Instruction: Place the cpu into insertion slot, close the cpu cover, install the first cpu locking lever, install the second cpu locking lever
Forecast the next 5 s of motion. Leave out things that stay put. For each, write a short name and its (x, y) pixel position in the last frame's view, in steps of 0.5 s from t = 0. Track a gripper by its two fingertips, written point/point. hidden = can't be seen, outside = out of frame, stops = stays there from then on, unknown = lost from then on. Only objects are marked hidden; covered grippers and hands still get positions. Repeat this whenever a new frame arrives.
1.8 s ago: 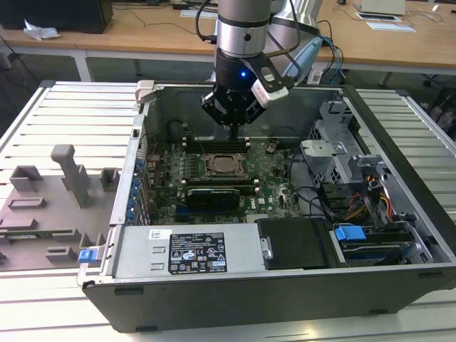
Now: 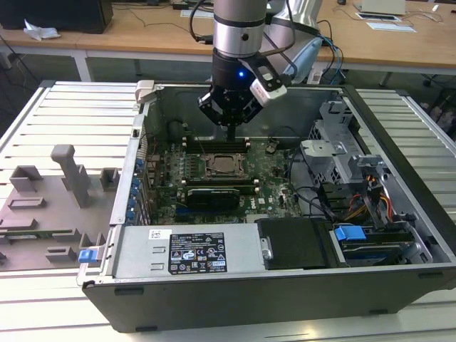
gripper: (229, 140)/(229, 140) (221, 140)/(221, 140) (216, 140)/(215, 140) (210, 140)/(210, 140) (207, 140)/(206, 140) (204, 140)/(203, 140) (199, 140)/(199, 140) (196, 140)/(196, 141) (192, 140)/(192, 140) stops

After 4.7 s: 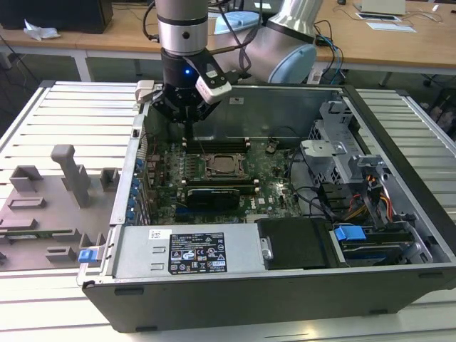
metal CPU locking lever: (199, 143) (200, 142) (201, 142) (202, 142) (203, 142) (204, 141) (206, 141) (207, 141) (214, 145) (220, 148) (220, 148)
gripper: (190, 138)/(189, 138) (190, 138)/(189, 138) (190, 136)/(190, 136) (193, 136)/(192, 136) (196, 137)/(196, 137) (200, 137)/(200, 137) (202, 137)/(201, 137) (203, 137)/(203, 137) (207, 137)/(206, 137) (210, 137)/(210, 137) (212, 138)/(211, 138)

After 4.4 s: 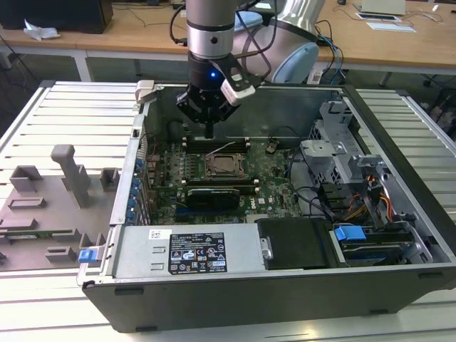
gripper: (209, 137)/(209, 137) (212, 137)/(211, 137) (212, 138)/(212, 138) (212, 140)/(212, 140) (212, 141)/(212, 141) (212, 142)/(212, 142) (212, 143)/(212, 143) (212, 145)/(212, 145) (213, 147)/(212, 147) stops

